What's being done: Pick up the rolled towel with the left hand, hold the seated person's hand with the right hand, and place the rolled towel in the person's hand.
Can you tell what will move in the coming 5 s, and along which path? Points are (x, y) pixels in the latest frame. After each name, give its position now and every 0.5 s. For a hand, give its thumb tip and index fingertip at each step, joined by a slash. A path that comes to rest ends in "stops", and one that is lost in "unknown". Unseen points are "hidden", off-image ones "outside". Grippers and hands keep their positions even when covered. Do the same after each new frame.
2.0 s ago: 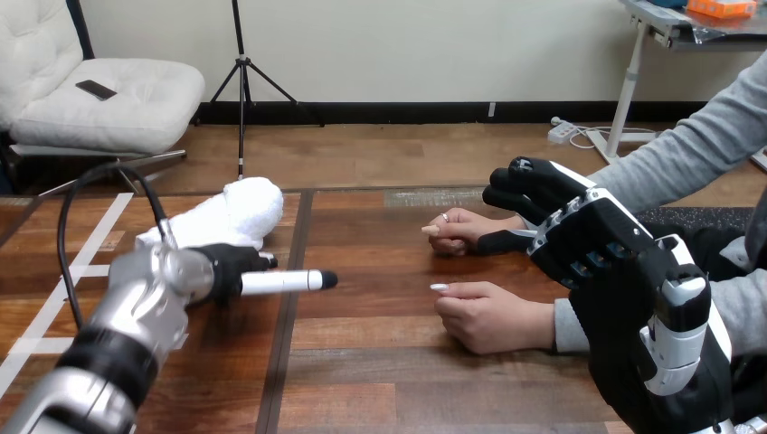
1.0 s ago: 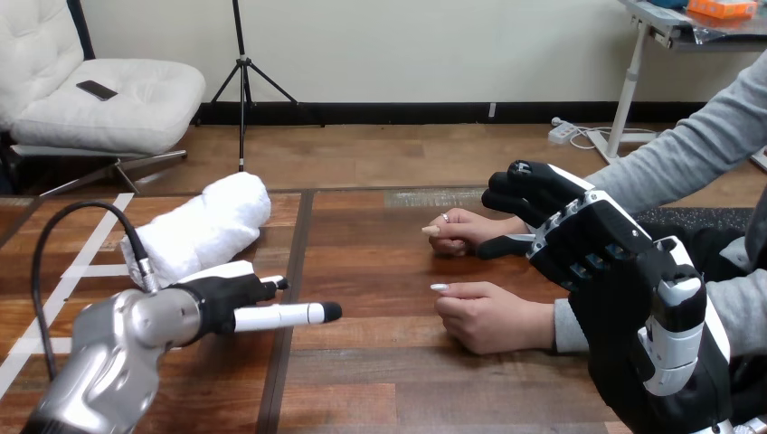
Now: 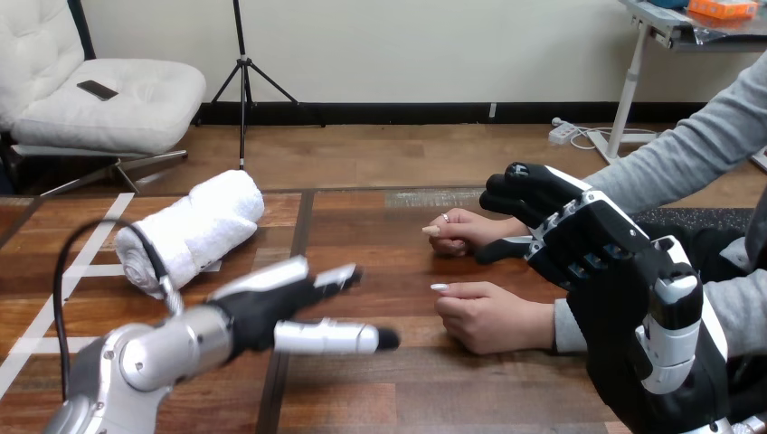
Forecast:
left robot hand: (398, 339)/(360, 275) (400, 237)/(352, 140) (394, 138)/(328, 35) (369, 71)/(285, 0) (334, 74)/(254, 2) (301, 120)/(223, 29) (277, 167)/(197, 105) (264, 201)/(185, 155) (265, 210)/(179, 175) (272, 213)/(187, 182) (278, 217)/(194, 185)
right robot hand: (476, 257)/(481, 200) (471, 245)/(476, 188) (467, 240)/(472, 183) (466, 237)/(472, 183) (468, 243)/(473, 191) (471, 252)/(476, 202) (477, 256)/(481, 208) (482, 253)/(487, 205) (490, 239)/(499, 192) (497, 236)/(503, 188) (498, 241)/(506, 193)

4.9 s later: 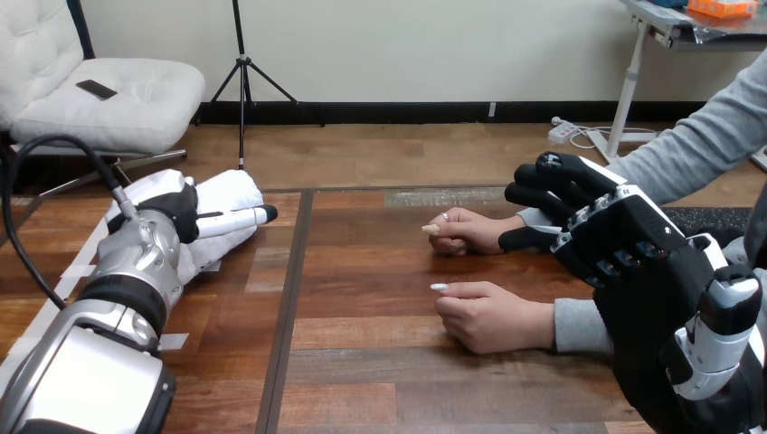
rolled white towel: (189, 233) (189, 233) (191, 233) (192, 233) (193, 233) (196, 233) (206, 237) (216, 239) (227, 240) (239, 243) (248, 245)
left robot hand: (276, 213)/(192, 183) (288, 230)/(205, 191) (288, 248)/(210, 199) (290, 255)/(214, 204) (289, 251)/(215, 204) (290, 244)/(214, 200) (294, 227)/(220, 185) (303, 222)/(233, 183) (321, 237)/(257, 200) (343, 261)/(286, 223) (364, 265)/(312, 220)
right robot hand: (499, 241)/(506, 193) (497, 240)/(505, 192) (494, 234)/(500, 185) (493, 231)/(498, 181) (493, 229)/(498, 178) (494, 225)/(498, 176) (493, 223)/(498, 173) (492, 224)/(497, 173) stops

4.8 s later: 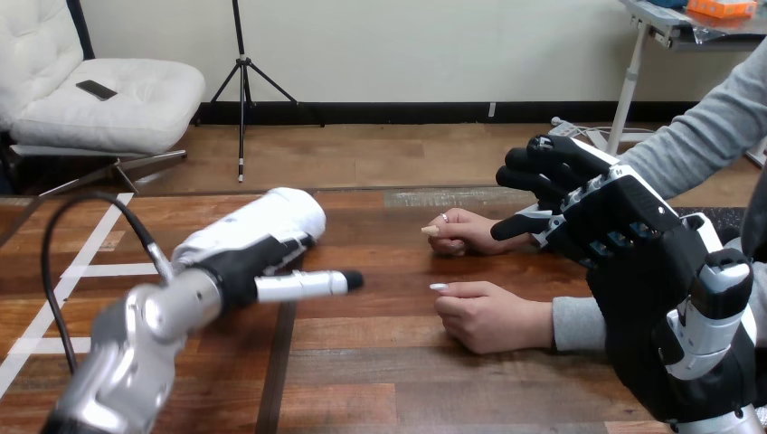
left robot hand: (362, 281)/(312, 241) (366, 241)/(313, 189) (371, 202)/(315, 137) (376, 170)/(316, 93) (381, 144)/(317, 53) (386, 117)/(318, 13) (366, 113)/(293, 15) (344, 159)/(271, 73) (322, 227)/(249, 160) (311, 253)/(234, 202) (303, 255)/(227, 211)
right robot hand: (491, 231)/(496, 177) (490, 226)/(495, 170) (489, 221)/(493, 163) stops

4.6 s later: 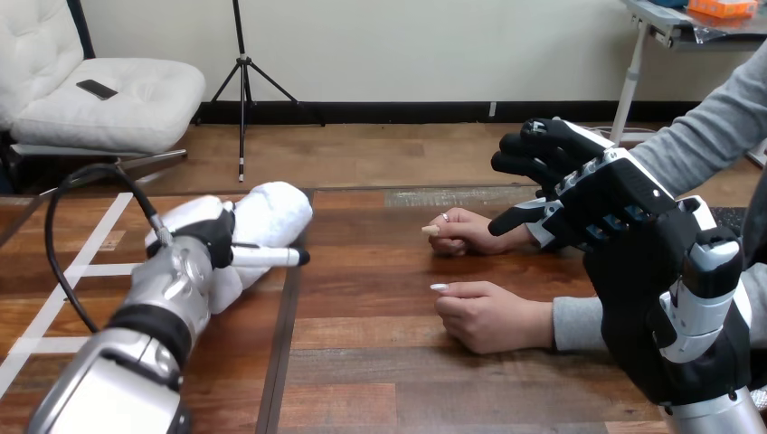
rolled white towel: (242, 246) (242, 246) (243, 247) (243, 247) (243, 247) (244, 248) (248, 250) (254, 252) stops
left robot hand: (309, 257)/(231, 209) (302, 254)/(226, 211) (294, 252)/(221, 214) (286, 249)/(216, 217) (274, 266)/(212, 225) (273, 276)/(214, 231) (276, 273)/(218, 228) (285, 263)/(226, 221) (291, 258)/(234, 219) (285, 266)/(238, 219) (283, 274)/(238, 222)
right robot hand: (490, 229)/(491, 162) (490, 229)/(491, 163) (489, 229)/(491, 164) (489, 229)/(490, 165) (491, 229)/(492, 165) (491, 228)/(493, 164) (491, 224)/(494, 162) (489, 219)/(493, 160) (489, 216)/(493, 159) stops

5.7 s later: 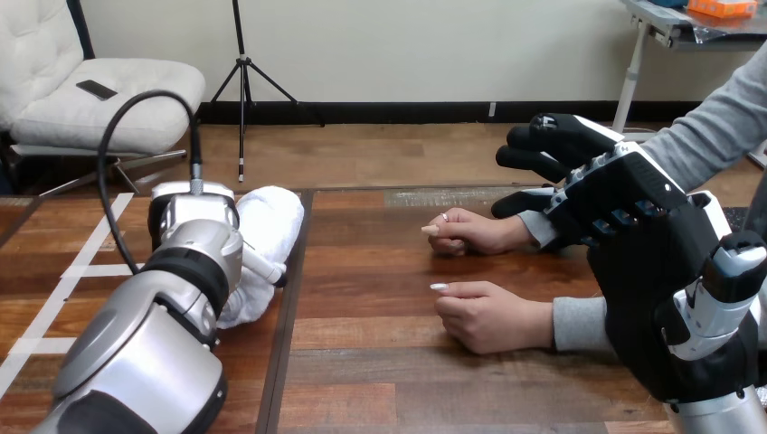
rolled white towel: (251, 255) (254, 254) (257, 254) (263, 255) (271, 256) (276, 257) (279, 258) (281, 257) (283, 256) (288, 254) (293, 252)
left robot hand: (284, 282)/(231, 230) (297, 273)/(241, 231) (299, 271)/(244, 230) (299, 267)/(250, 226) (293, 269)/(255, 223) (287, 275)/(260, 222) (289, 276)/(265, 222) (292, 276)/(270, 224) (296, 275)/(274, 225) (303, 265)/(279, 222) (309, 257)/(280, 218)

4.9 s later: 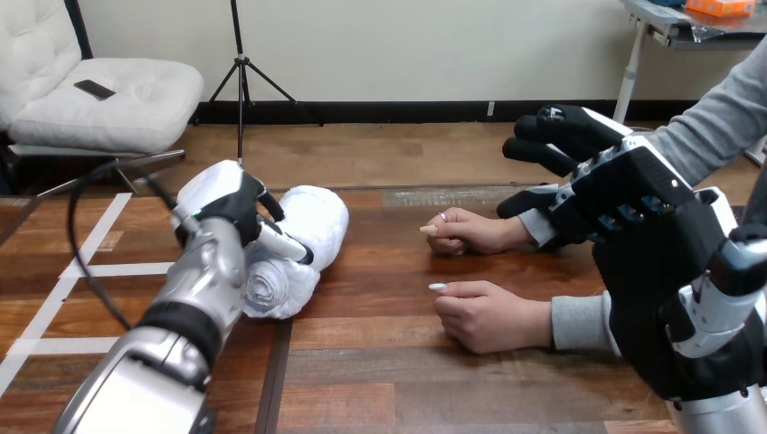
rolled white towel: (292, 252) (296, 253) (294, 260) (290, 267) (286, 263) (271, 255) (253, 265) (266, 270) stops
left robot hand: (310, 258)/(282, 217) (302, 254)/(273, 221) (298, 264)/(268, 234) (296, 269)/(268, 237) (292, 260)/(264, 225) (278, 249)/(252, 211) (269, 258)/(244, 216) (285, 265)/(255, 225) (302, 264)/(269, 223) (310, 265)/(271, 222) (313, 270)/(265, 227)
right robot hand: (497, 211)/(503, 149) (494, 222)/(500, 157) (488, 231)/(495, 171) (479, 245)/(484, 197) (472, 258)/(474, 217) (467, 240)/(468, 202) (466, 229)/(466, 193) (465, 229)/(466, 192) stops

